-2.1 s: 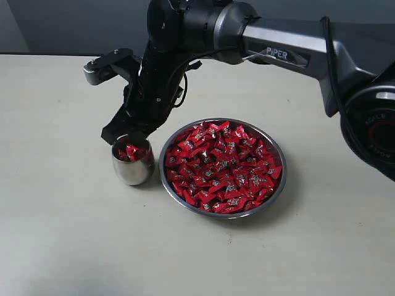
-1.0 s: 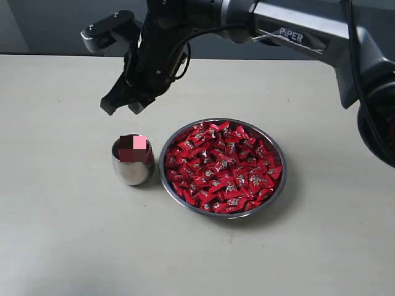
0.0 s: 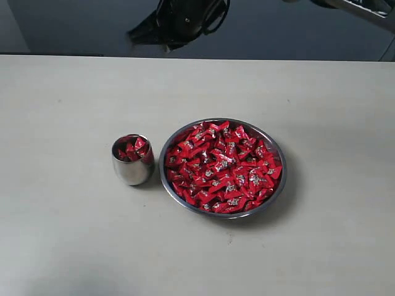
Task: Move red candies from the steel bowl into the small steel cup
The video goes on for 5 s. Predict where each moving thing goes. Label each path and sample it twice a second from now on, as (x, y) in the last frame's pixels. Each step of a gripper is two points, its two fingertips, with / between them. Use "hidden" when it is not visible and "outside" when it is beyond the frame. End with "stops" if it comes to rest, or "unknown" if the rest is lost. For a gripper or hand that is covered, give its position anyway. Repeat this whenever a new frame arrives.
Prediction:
robot's right gripper: (163, 52)/(163, 51) (205, 92)/(205, 92) (256, 119)/(256, 119) (246, 145)/(256, 143) (237, 156)/(249, 158) (236, 159)/(249, 162) (240, 155)/(252, 160) (240, 151)/(249, 155) (242, 159)/(251, 163) (240, 153)/(249, 158) (244, 153)/(244, 153)

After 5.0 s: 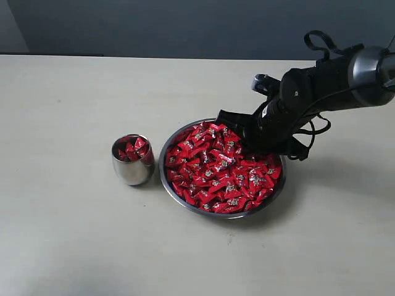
red wrapped candy: (244, 152) (230, 123) (167, 82) (130, 136) (123, 148) (125, 149) (123, 146) (125, 147) (127, 147) (128, 142) (128, 142)
robot's right gripper: (244, 153)/(244, 153) (249, 122)/(249, 122) (170, 77)/(170, 77) (121, 139)/(121, 139) (124, 143)/(124, 143) (128, 149)/(128, 149) (118, 135)/(118, 135) (128, 142)/(128, 142) (120, 144)/(137, 141) (125, 118)/(139, 114) (227, 93)/(227, 93)

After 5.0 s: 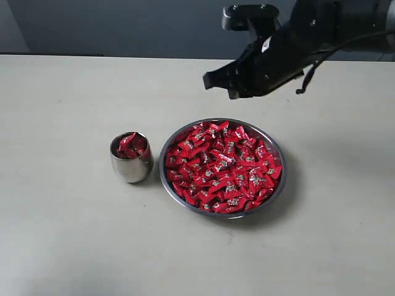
red wrapped candy: (223, 162) (223, 162) (223, 162) (223, 162) (223, 163) (222, 165) (220, 163) (218, 155) (213, 144) (182, 135) (150, 126)
robot's right gripper: (227, 93)/(227, 93) (238, 130)/(238, 130) (218, 132)/(218, 132) (221, 149)/(222, 149) (215, 160)/(226, 152) (212, 164)/(224, 157) (216, 167)/(217, 166) (215, 159)/(215, 159) (225, 134)/(225, 134) (214, 113)/(214, 113) (150, 116)/(150, 116)

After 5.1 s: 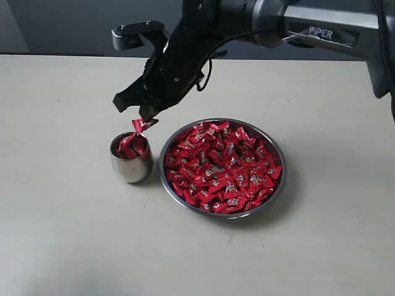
red wrapped candy: (128, 142) (127, 144) (127, 146) (126, 149) (125, 153) (126, 152) stops
red wrapped candy: (144, 125) (136, 134) (128, 144) (128, 149) (128, 154) (130, 150) (132, 145) stops
robot's right gripper: (140, 119)/(141, 118) (121, 128)/(122, 128) (127, 138)/(128, 138) (121, 153)/(122, 153) (124, 153)/(124, 153) (119, 158)/(131, 150) (112, 148)/(125, 139) (127, 100)/(127, 100) (222, 90)/(222, 90) (252, 147)/(252, 147) (226, 171)/(240, 164)

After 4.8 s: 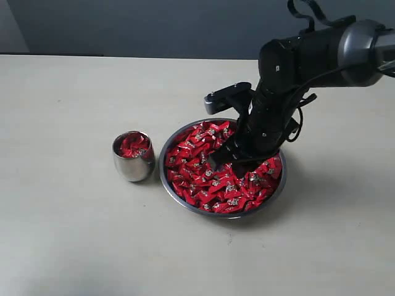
robot's right gripper: (235, 176)/(247, 170) (231, 180)/(244, 173) (233, 184)/(246, 177) (232, 183)/(245, 176) (230, 181)/(243, 174) (230, 181)/(243, 174) (229, 179)/(242, 171) (230, 185)/(243, 178) (232, 187)/(245, 180) (235, 185)/(245, 180) (240, 183)/(241, 182)

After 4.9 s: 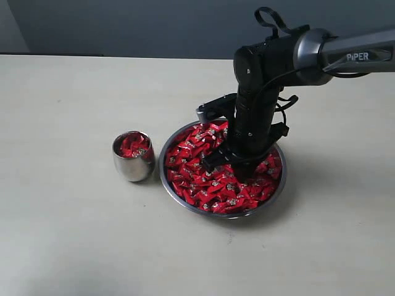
red wrapped candy: (243, 184) (242, 180) (227, 140) (160, 120) (133, 132) (127, 140) (128, 143) (128, 146) stops
robot's right gripper: (237, 184)/(243, 181) (240, 178)/(240, 178) (227, 140)/(227, 140) (148, 97)/(148, 97) (122, 125)/(122, 125) (121, 135)/(121, 135) (122, 134)/(122, 134) (122, 140)/(122, 140) (116, 148)/(131, 139) (116, 137)/(131, 128) (136, 86)/(140, 83)

